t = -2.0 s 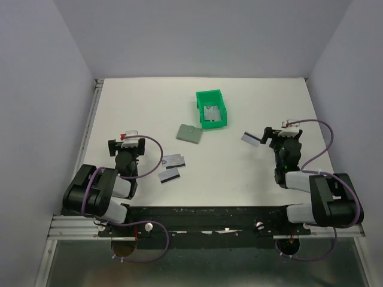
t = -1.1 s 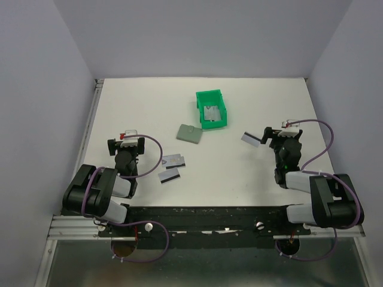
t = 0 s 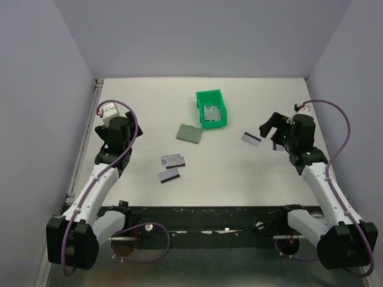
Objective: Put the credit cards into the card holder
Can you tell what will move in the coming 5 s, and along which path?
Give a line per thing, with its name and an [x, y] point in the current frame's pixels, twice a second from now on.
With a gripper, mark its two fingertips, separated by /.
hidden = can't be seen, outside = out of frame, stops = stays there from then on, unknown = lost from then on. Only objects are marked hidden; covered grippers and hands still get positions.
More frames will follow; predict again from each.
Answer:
robot's left gripper: [114, 133]/[132, 124] [140, 145]/[156, 141] [152, 163]/[164, 159] [157, 162]/[169, 160] [164, 139]/[178, 137] [167, 129]/[179, 128] [176, 130]/[186, 129] [182, 130]/[183, 130] [181, 129]/[181, 129] [183, 134]/[186, 134] [193, 117]/[195, 117]
robot's right gripper: [261, 127]/[278, 133] [237, 147]/[251, 152] [212, 162]/[226, 165] [221, 164]/[234, 166] [223, 166]/[237, 169] [225, 166]/[239, 169] [226, 168]/[240, 170] [226, 168]/[240, 171] [227, 168]/[242, 171] [230, 168]/[244, 171] [232, 167]/[247, 170]

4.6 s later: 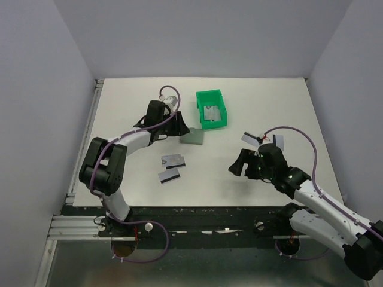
green card holder: [191, 136] [191, 136] [191, 137] [191, 143] [189, 147] [188, 152] [189, 158] [192, 166] [193, 179] [194, 191] [194, 191]
robot's left gripper: [182, 130]/[188, 130] [195, 120]/[195, 120] [193, 124]/[193, 124] [196, 135]/[196, 135] [191, 136]/[196, 136] [176, 134]/[181, 134] [182, 143]/[186, 143] [195, 154]/[198, 155] [198, 171]/[201, 171] [188, 167]/[196, 167] [177, 186]/[185, 186]
robot's right gripper: [230, 168]/[244, 171] [233, 167]/[247, 170] [234, 168]/[249, 171] [234, 169]/[249, 171] [234, 168]/[249, 171] [235, 168]/[250, 171] [235, 169]/[251, 172] [236, 169]/[251, 172] [236, 170]/[251, 172] [230, 176]/[244, 179] [217, 184]/[228, 187]

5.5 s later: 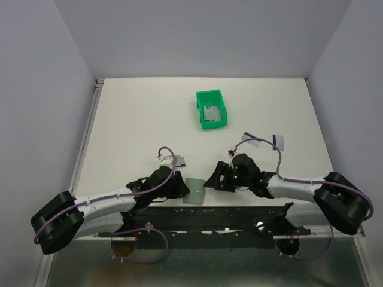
green card holder: [194, 191] [198, 191] [199, 190] [203, 184] [208, 178] [208, 177] [207, 177] [207, 175] [206, 171] [206, 168] [207, 167]
robot's left gripper: [184, 190]/[189, 190] [189, 190]/[193, 190] [190, 190]/[194, 189] [185, 179]/[193, 179] [187, 170]/[193, 171] [196, 170]/[200, 172] [201, 171]/[202, 172] [202, 163]/[202, 163] [205, 166]/[205, 166] [205, 163]/[205, 163] [208, 162]/[208, 162]
robot's right gripper: [205, 184]/[215, 187] [199, 182]/[205, 185] [204, 183]/[204, 183] [213, 177]/[213, 177] [216, 170]/[216, 170] [215, 168]/[215, 168] [215, 168]/[215, 168] [220, 163]/[226, 163] [215, 164]/[222, 164] [211, 167]/[219, 166] [208, 168]/[216, 168]

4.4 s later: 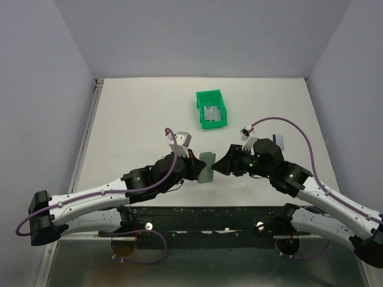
green card holder: [206, 168] [207, 167] [208, 167] [207, 167] [207, 167] [209, 168] [211, 169] [210, 172] [215, 179] [210, 182] [214, 176]
robot's left gripper: [204, 163]/[204, 163] [208, 162]/[208, 162] [208, 163]/[208, 163] [207, 161]/[207, 161] [205, 162]/[205, 162] [206, 164]/[206, 164] [210, 164]/[210, 164] [208, 164]/[208, 164] [189, 167]/[199, 168] [186, 171]/[196, 172] [184, 172]/[194, 172]
robot's right gripper: [212, 166]/[219, 166] [209, 167]/[216, 167] [212, 168]/[218, 169] [227, 170]/[234, 172] [223, 168]/[232, 168] [215, 168]/[223, 167] [217, 169]/[221, 169] [222, 169]/[222, 169] [223, 173]/[223, 173] [216, 176]/[216, 176] [218, 160]/[218, 160]

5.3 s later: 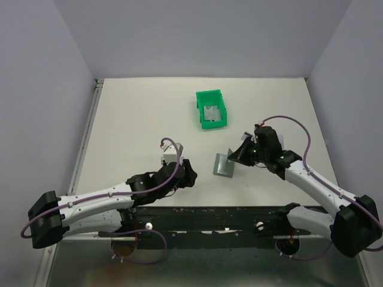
green card holder: [224, 164] [226, 164] [241, 154] [233, 156] [225, 164] [221, 174] [223, 175] [228, 175] [234, 175] stops
robot's left gripper: [186, 173]/[196, 174] [192, 170]/[203, 170] [202, 165]/[212, 164] [206, 168]/[212, 166] [205, 168]/[210, 167] [216, 159]/[221, 159] [221, 169]/[222, 170] [237, 170]/[239, 170] [238, 174]/[240, 175] [237, 174]/[238, 174] [235, 168]/[237, 168]
robot's right gripper: [229, 158]/[229, 158] [237, 162]/[237, 162] [243, 149]/[243, 149] [238, 146]/[238, 146] [233, 161]/[233, 161] [233, 170]/[233, 170] [243, 172]/[243, 172] [246, 169]/[255, 171] [249, 164]/[249, 164] [243, 172]/[243, 172] [241, 175]/[241, 175]

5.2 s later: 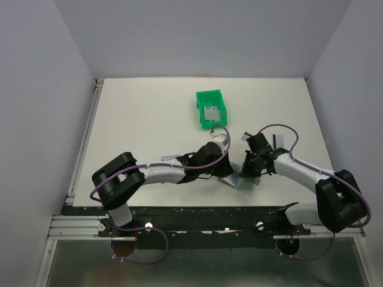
green card holder: [238, 177] [240, 177] [243, 179] [243, 179] [242, 180] [243, 180] [244, 181] [250, 182] [255, 185] stops
robot's left gripper: [230, 169]/[232, 170] [226, 169]/[227, 169] [228, 166]/[230, 167] [228, 167]/[230, 168] [231, 171]/[233, 171] [240, 174]/[241, 174] [246, 181]/[246, 181] [252, 185]/[252, 185] [264, 187]/[264, 187] [260, 193]/[260, 194] [259, 189]/[259, 189]
robot's right gripper: [241, 175]/[241, 175] [247, 174]/[247, 174] [249, 182]/[250, 182] [249, 183]/[249, 183] [249, 183]/[249, 183] [249, 183]/[249, 183] [249, 182]/[253, 183] [256, 172]/[261, 174] [262, 172]/[267, 175] stops

